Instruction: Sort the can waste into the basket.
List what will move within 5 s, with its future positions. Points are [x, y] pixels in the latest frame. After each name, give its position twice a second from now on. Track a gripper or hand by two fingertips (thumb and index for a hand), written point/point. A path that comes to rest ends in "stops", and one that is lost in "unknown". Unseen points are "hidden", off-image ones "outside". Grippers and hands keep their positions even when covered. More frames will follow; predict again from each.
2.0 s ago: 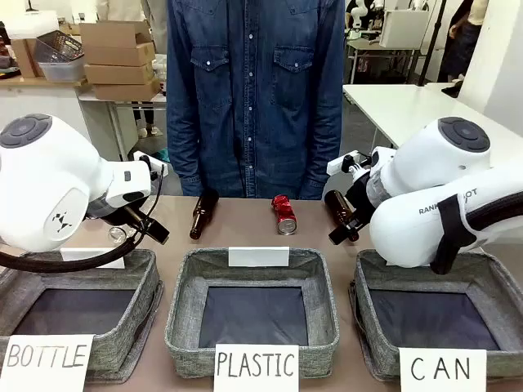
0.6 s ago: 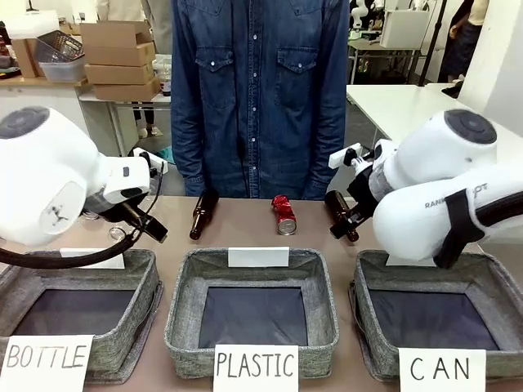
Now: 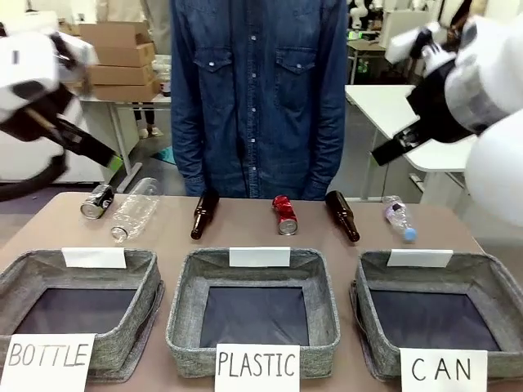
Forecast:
large clear plastic bottle: [136, 210] [136, 210] [136, 210] [136, 210] [135, 210] [141, 204] [177, 174] [259, 51] [257, 51] [266, 225] [257, 305]
hand on the left: outside outside outside [217, 188]/[206, 194] [193, 171]/[186, 180] [166, 196]/[127, 199] [201, 163]/[159, 175] [233, 51]/[274, 83] [230, 51]/[274, 82] [256, 214]/[256, 237] [263, 291]/[247, 307]
robot's left gripper: [115, 166]/[81, 145] [97, 181]/[81, 173] outside/[16, 177] [1, 151]/[16, 182] [3, 157]/[15, 186] outside/[9, 182] outside outside [39, 137]/[9, 155] [99, 174]/[67, 181] [98, 171]/[67, 178]
robot's right gripper: [411, 136]/[373, 157] [408, 148]/[374, 146] [443, 139]/[442, 94] [445, 141]/[446, 93] [450, 141]/[452, 92] stops

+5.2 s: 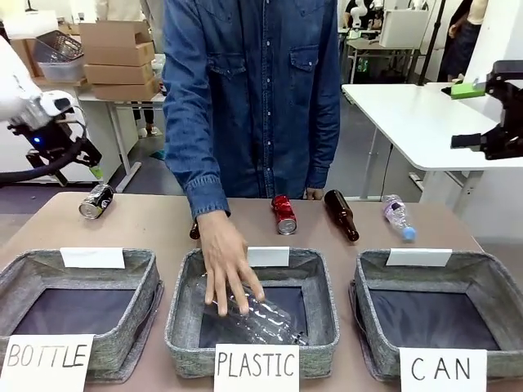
black drink can: [96, 201] [96, 201] [96, 201] [96, 201] [95, 201] [92, 195] [39, 212] [15, 221] [78, 232] [62, 201] hidden
brown glass bottle: [341, 214] [341, 214] [341, 214] [341, 214] [341, 214] [341, 214] [293, 154] [251, 83] [241, 55] [238, 52] [211, 52]
hand on the left: [261, 299]/[245, 313] [236, 221]/[225, 228] [204, 194]/[196, 199] outside outside outside outside [219, 190]/[209, 196] [226, 106]/[223, 129] [229, 51]/[236, 72] [218, 45]/[211, 64]
hand on the right: [309, 198]/[315, 202] outside [291, 198]/[297, 203] [292, 198]/[297, 203] [312, 200]/[326, 205] [330, 208]/[355, 212] [293, 143]/[291, 166] [263, 79]/[244, 100] [256, 58]/[240, 72] [262, 72]/[246, 103] [290, 152]/[287, 171]
robot's left gripper: [99, 179]/[67, 184] [107, 196]/[76, 200] [110, 200]/[85, 203] [107, 204]/[88, 206] [104, 204]/[91, 206] [101, 197]/[89, 199] [44, 195]/[40, 195] [1, 242]/[6, 236] [64, 236]/[72, 228] [99, 227]/[109, 214] outside
robot's right gripper: [450, 141]/[452, 93] [450, 140]/[452, 92] [450, 140]/[452, 92] [450, 140]/[452, 92] [450, 140]/[452, 92] [450, 140]/[452, 92] [450, 140]/[452, 92] [450, 140]/[451, 93] [475, 117]/[477, 67] [488, 108]/[488, 57] [484, 110]/[485, 59]

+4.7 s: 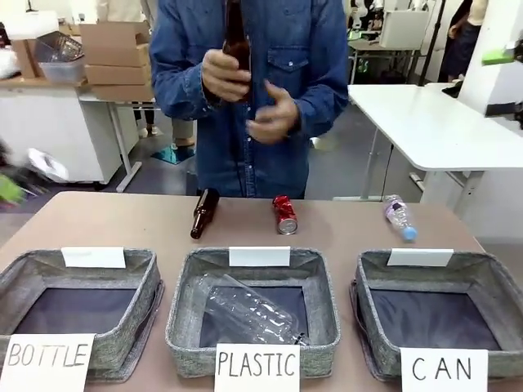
black drink can: [25, 176] hidden hidden hidden [8, 149] [110, 177] [281, 225] [451, 273] [439, 288] [426, 319] [424, 327]
brown glass bottle: [236, 51] [195, 52] [51, 272] [62, 289] [73, 306] [78, 313] stops
hand on the left: [229, 51]/[238, 65] [211, 41]/[193, 63] [69, 277]/[27, 270] [125, 237]/[98, 236] [180, 197]/[169, 201] outside outside outside [203, 173]/[200, 180] [215, 202]/[194, 208] outside
hand on the right: [266, 82]/[248, 124] [306, 198]/[312, 203] [306, 197]/[313, 201] outside outside outside outside outside outside outside outside
robot's left gripper: [12, 196]/[19, 186] outside outside outside outside [138, 188]/[136, 177] [286, 273]/[293, 254] [451, 288]/[450, 267] [435, 311]/[434, 292] [436, 301]/[434, 265] [429, 297]/[427, 256]
robot's right gripper: [484, 110]/[484, 59] [485, 110]/[486, 59] [485, 109]/[486, 58] [485, 109]/[486, 58] [485, 110]/[486, 58] outside outside outside outside stops

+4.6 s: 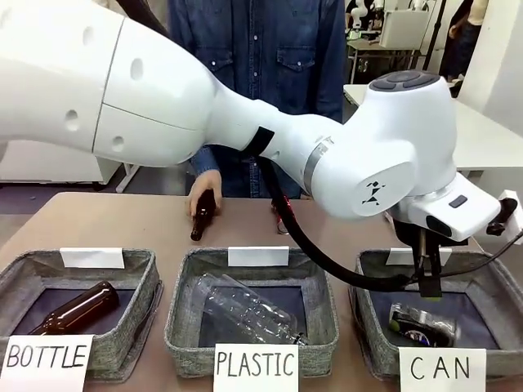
brown glass bottle: [204, 212] hidden hidden [201, 84] [120, 224] [103, 300] [106, 312] stops
hand on the left: [218, 209]/[193, 215] outside outside [193, 90]/[201, 91] [146, 219]/[100, 224] [122, 296]/[75, 305] [134, 262]/[105, 274] outside outside outside outside
hand on the right: outside outside outside outside outside [303, 197]/[311, 200] [302, 198]/[311, 201] [296, 198]/[304, 201] [290, 198]/[297, 202] [294, 198]/[300, 202] [323, 174]/[322, 186]
robot's left gripper: [435, 298]/[433, 269] [420, 294]/[418, 253] [263, 229]/[261, 201] [81, 181]/[85, 168] outside outside stops
robot's right gripper: outside outside outside outside [500, 145]/[489, 103] [505, 144]/[495, 100] [505, 144]/[496, 100] [505, 144]/[496, 101] [411, 151]/[385, 132] [422, 148]/[399, 127] [364, 161]/[335, 153]

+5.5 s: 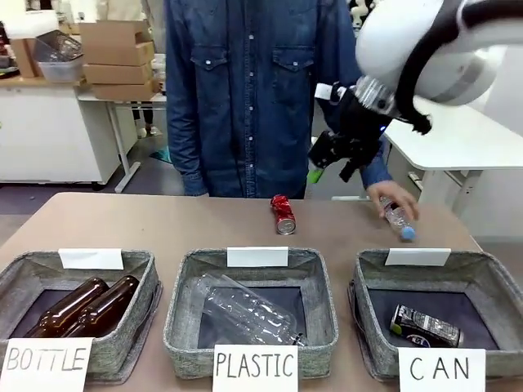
small plastic bottle with blue cap: [397, 217] [378, 205] [274, 93] [263, 73] [286, 231] [297, 303] [297, 310] stops
hand on the right: [382, 216]/[412, 220] [365, 205]/[396, 208] [292, 87]/[259, 107] [279, 66]/[242, 78] [286, 221]/[305, 248] [283, 290]/[324, 312] [283, 226]/[302, 249] [288, 183]/[291, 194] outside outside outside
robot's right gripper: [347, 179]/[316, 177] [456, 190]/[422, 186] [486, 207]/[445, 203] [484, 209]/[443, 205] [484, 209]/[443, 206] [483, 210]/[442, 207] [479, 207]/[439, 204] [393, 166]/[361, 168] [308, 189]/[278, 183] [299, 210]/[270, 204] [294, 219]/[265, 212]

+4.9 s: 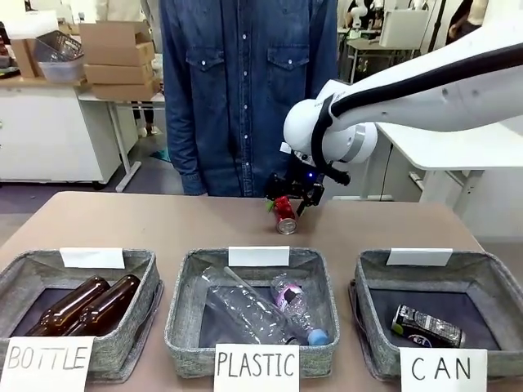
black drink can: [427, 328] [427, 328] [427, 328] [427, 328] [427, 328] [427, 328] [427, 328] [427, 328] [427, 328] [442, 328] [462, 327]
crushed red can: [284, 215] [282, 215] [283, 214] [284, 214] [287, 211] [307, 210] [374, 229] [414, 243] [412, 249] [411, 279] [412, 317]
robot's right gripper: [296, 216]/[267, 210] [293, 223]/[264, 216] [275, 221]/[275, 221] [279, 225]/[274, 224] [277, 224]/[277, 224] [296, 220]/[296, 220] [376, 248]/[376, 248] [398, 269]/[398, 269] [408, 268]/[388, 264] [413, 268]/[385, 262] [416, 266]/[383, 259]

